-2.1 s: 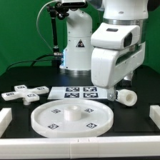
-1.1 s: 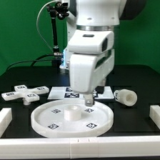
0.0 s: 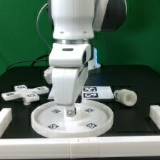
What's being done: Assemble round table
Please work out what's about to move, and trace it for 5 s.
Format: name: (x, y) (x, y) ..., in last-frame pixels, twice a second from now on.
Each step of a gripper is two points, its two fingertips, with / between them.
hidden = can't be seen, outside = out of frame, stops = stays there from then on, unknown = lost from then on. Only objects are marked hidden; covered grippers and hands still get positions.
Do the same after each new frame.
white round tabletop: (72, 118) (72, 118) (72, 118) (75, 119) (92, 121) (111, 123) (114, 124) stops
gripper: (72, 115)/(77, 104) (72, 119)/(77, 107) (70, 118)/(75, 109) (71, 117)/(74, 110) (89, 121)/(92, 113) (111, 123)/(113, 115) (113, 125)/(115, 114) (109, 116)/(114, 105) (110, 103)/(121, 95) (111, 98)/(131, 93) (121, 96)/(144, 93)

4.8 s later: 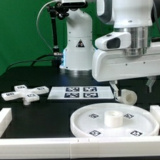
white cylindrical table leg: (125, 97) (125, 97) (125, 97) (125, 97) (125, 97) (125, 97) (125, 88) (124, 85) (122, 85) (123, 86) (123, 83)
gripper: (120, 96)/(144, 92) (120, 95)/(143, 92) (117, 90)/(141, 90) (117, 95)/(141, 94) (116, 99)/(139, 98) (120, 100)/(135, 99) (121, 95)/(136, 93) (120, 87)/(136, 84) (116, 89)/(132, 85) (117, 83)/(134, 80) (116, 72)/(134, 70)

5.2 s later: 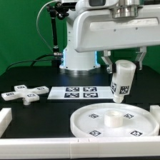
white cylindrical table leg: (123, 80) (120, 84) (118, 88) (117, 93) (117, 97) (116, 98) (115, 98) (115, 98) (115, 98) (115, 98) (113, 99)
gripper: (116, 71)/(134, 69) (112, 75)/(130, 74) (107, 79)/(125, 78) (109, 83)/(127, 81) (110, 87)/(127, 85) (108, 88)/(125, 87) (104, 88)/(129, 87) (103, 79)/(131, 77) (103, 87)/(130, 84) (104, 90)/(131, 85) (103, 90)/(127, 86)

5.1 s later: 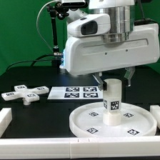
white cylindrical table leg: (112, 99) (111, 98) (111, 97) (111, 98) (112, 98) (112, 98) (112, 98) (113, 99) (114, 100) stops
gripper: (105, 90)/(124, 86) (114, 88)/(116, 88) (115, 88)/(115, 88) (106, 90)/(124, 87) (100, 93)/(128, 88) (98, 94)/(125, 89) (104, 93)/(121, 90) (104, 92)/(122, 91) (106, 91)/(123, 93) (109, 91)/(120, 94) (115, 90)/(116, 95)

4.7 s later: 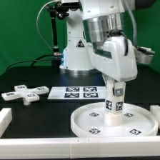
gripper: (111, 91)/(118, 95) (117, 90)/(116, 95) (116, 90)/(125, 97) (110, 91)/(131, 95) (104, 94)/(133, 93) (103, 96)/(132, 91) (105, 98)/(129, 90) (106, 98)/(123, 90) (111, 99)/(118, 91) (112, 98)/(117, 92) (110, 98)/(119, 93)

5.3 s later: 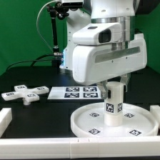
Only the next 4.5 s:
gripper: (109, 98)/(121, 93) (105, 97)/(122, 95) (104, 96)/(122, 96) (107, 95)/(123, 97) (110, 94)/(122, 98) (114, 94)/(117, 99) (117, 94)/(113, 100) (115, 93)/(118, 101) (110, 94)/(124, 99) (105, 94)/(131, 95)

